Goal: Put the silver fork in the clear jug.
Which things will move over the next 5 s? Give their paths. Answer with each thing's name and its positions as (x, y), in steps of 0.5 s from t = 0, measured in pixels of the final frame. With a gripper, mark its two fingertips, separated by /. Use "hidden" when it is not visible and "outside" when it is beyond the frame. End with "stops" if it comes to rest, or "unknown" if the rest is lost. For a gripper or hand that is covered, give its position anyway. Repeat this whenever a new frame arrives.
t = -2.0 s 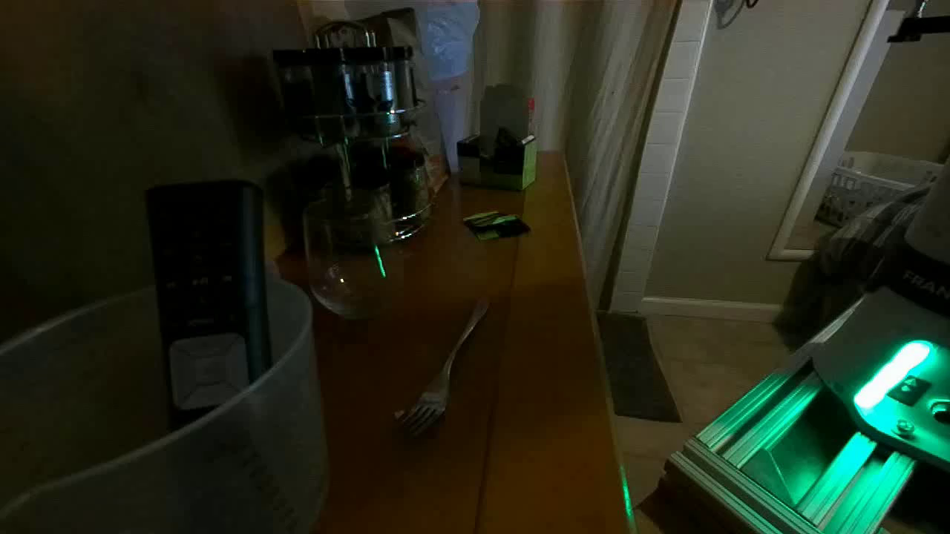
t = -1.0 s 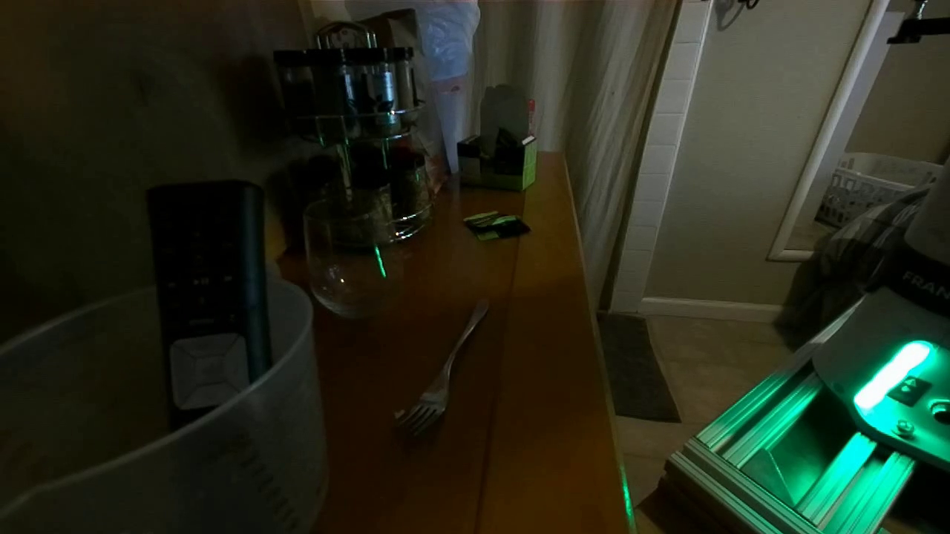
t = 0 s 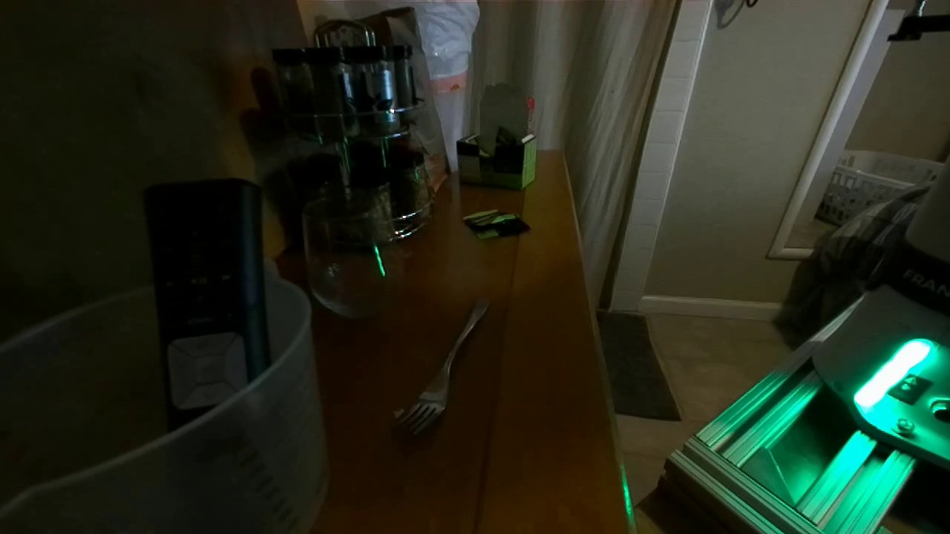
gripper: outside outside (553, 43)/(605, 41) (485, 98)/(559, 95) (483, 133)/(571, 128) (477, 243)/(582, 239) (466, 286)/(571, 276) (438, 315)/(529, 314) (431, 334)/(504, 337) (456, 360)/(472, 362) (451, 367)/(458, 368)

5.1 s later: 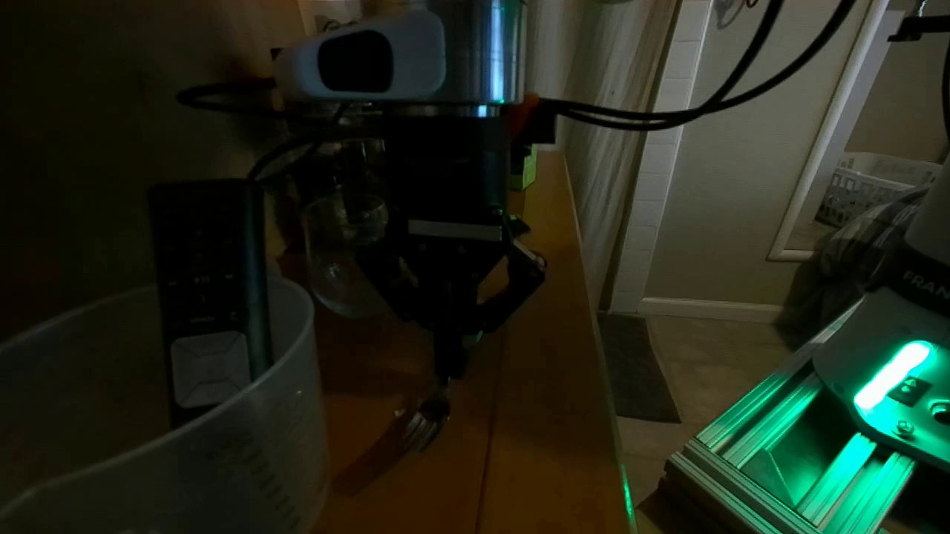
silver fork: (442, 383) (405, 341) (329, 239) (242, 151) (154, 64) hidden (71, 30) (71, 56) (29, 193) (9, 414) (11, 475)
gripper: (451, 367)/(458, 368) (430, 325)/(439, 328) (362, 213)/(373, 218) (258, 87)/(276, 97) (231, 89)/(250, 99) outside outside outside outside outside outside

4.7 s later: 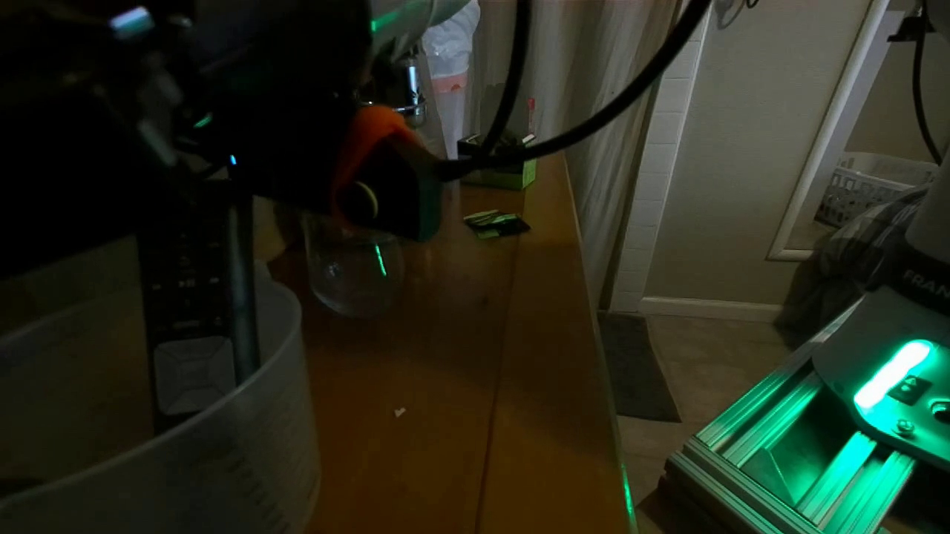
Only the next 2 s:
silver fork: (9, 490) (12, 467) hidden hidden hidden

